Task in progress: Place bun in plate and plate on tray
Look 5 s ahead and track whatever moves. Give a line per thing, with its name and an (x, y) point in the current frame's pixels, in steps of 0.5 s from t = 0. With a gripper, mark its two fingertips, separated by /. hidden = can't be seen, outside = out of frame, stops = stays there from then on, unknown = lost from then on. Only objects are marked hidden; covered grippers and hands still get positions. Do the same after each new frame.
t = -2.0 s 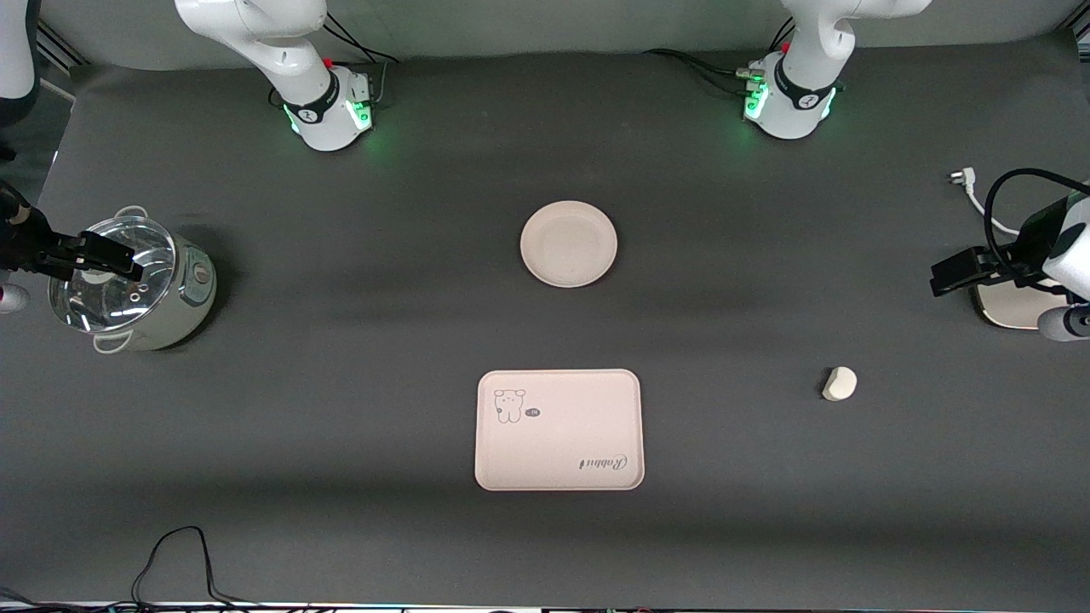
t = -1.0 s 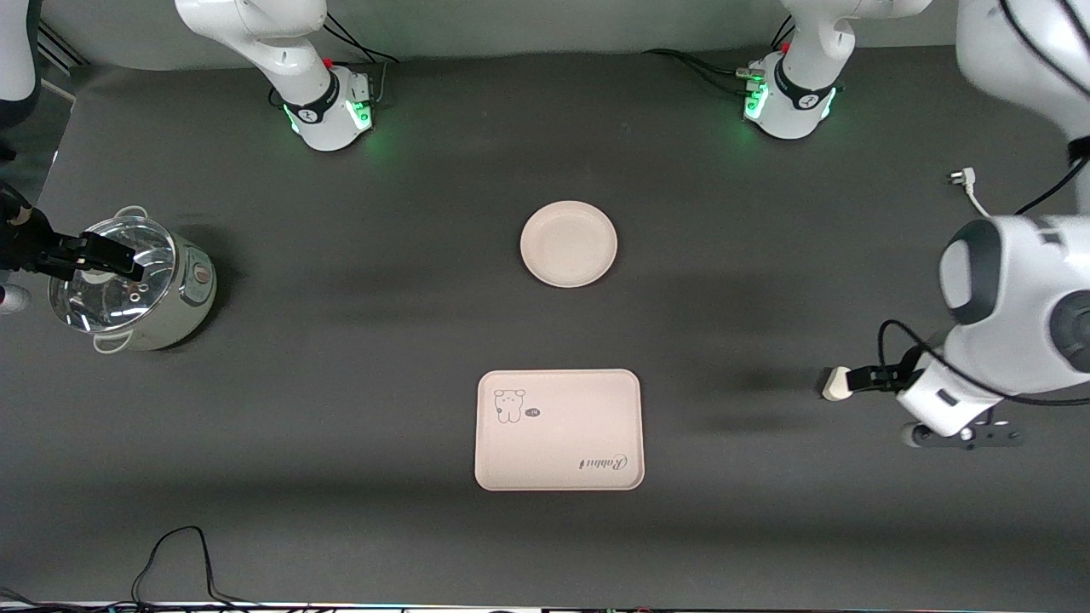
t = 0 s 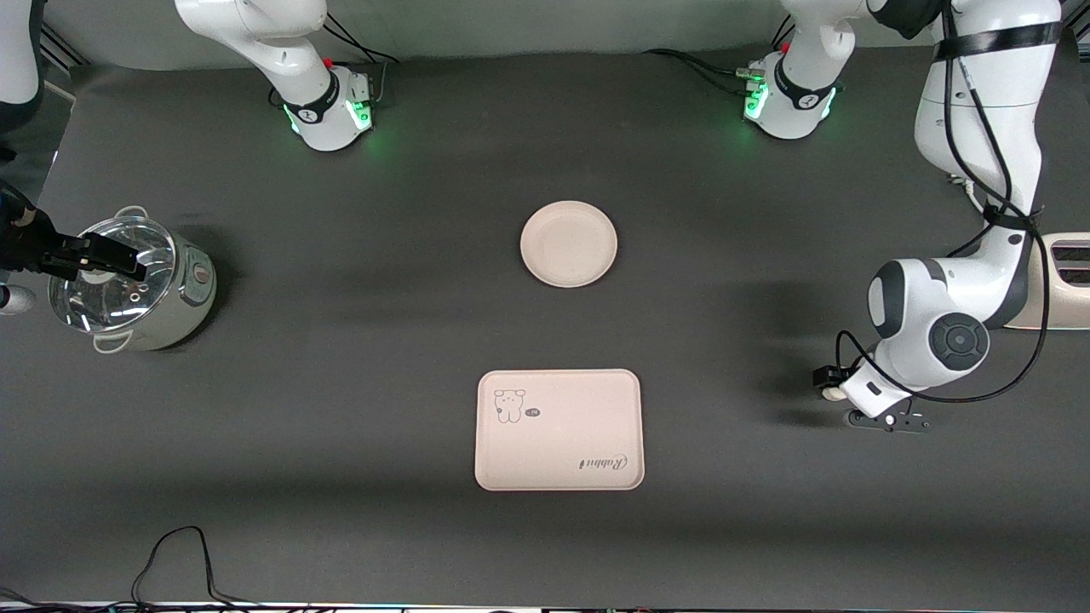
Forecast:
white bun: (840, 383) (840, 386) (780, 347) hidden hidden hidden hidden hidden hidden hidden (596, 250)
robot's left gripper: (823, 385)/(870, 388) (833, 385)/(846, 386) (796, 350)/(800, 351) (635, 281)/(639, 280) (585, 272)/(588, 271) (574, 250)/(580, 248) (562, 258)/(600, 249) (560, 259)/(601, 248) (559, 259)/(601, 248) (567, 271)/(611, 261) (677, 285)/(735, 279)
robot's right gripper: (78, 274)/(141, 274) (80, 274)/(142, 275) (73, 276)/(136, 277) (76, 278)/(139, 279) (77, 278)/(140, 279) (77, 278)/(140, 278) (77, 278)/(140, 278) (77, 278)/(140, 278) (77, 278)/(140, 278) (78, 278)/(141, 278) (137, 273)/(201, 268)

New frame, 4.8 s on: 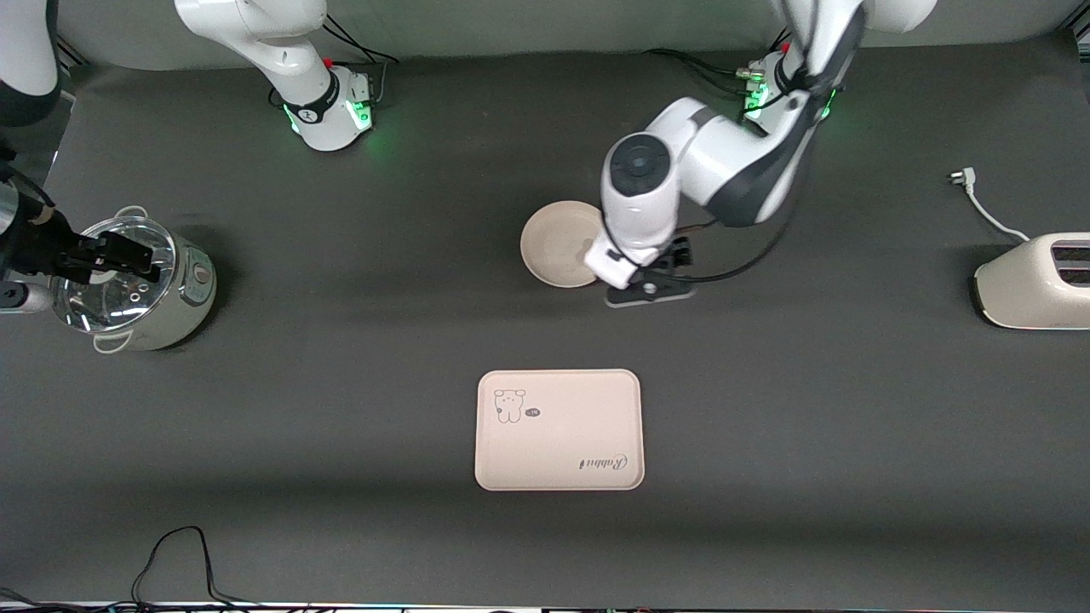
robot's left gripper: (618, 279)/(669, 272) (785, 293)/(853, 291) (891, 288)/(959, 279) (899, 279)/(965, 271) (904, 273)/(971, 265) stops
robot's right gripper: (93, 278)/(156, 275) (260, 242)/(323, 239) (438, 156)/(500, 153) (478, 155)/(536, 150) (496, 212)/(543, 204) (494, 245)/(536, 237) (495, 264)/(535, 260) (502, 255)/(541, 250) (510, 255)/(532, 253) (521, 253)/(525, 253) (526, 248)/(528, 248)

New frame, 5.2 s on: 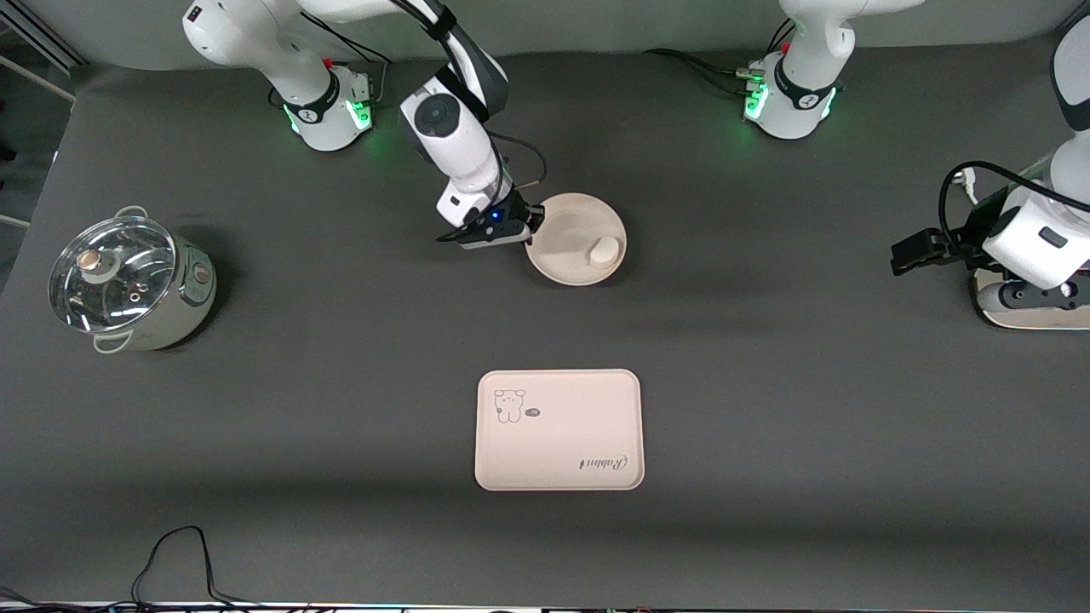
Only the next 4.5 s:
white bun: (605, 250) (618, 223) (622, 327) (610, 414) (599, 441) (596, 443) stops
round cream plate: (576, 238) (584, 213) (586, 311) (577, 397) (570, 423) stops
robot's right gripper: (527, 242)/(529, 241) (529, 220)/(531, 219) (527, 318)/(529, 318) (519, 407)/(522, 407) (511, 428)/(513, 428) (509, 429)/(515, 429) (492, 431)/(529, 429) (422, 378)/(474, 376) (230, 282)/(295, 278) (92, 255)/(159, 251)

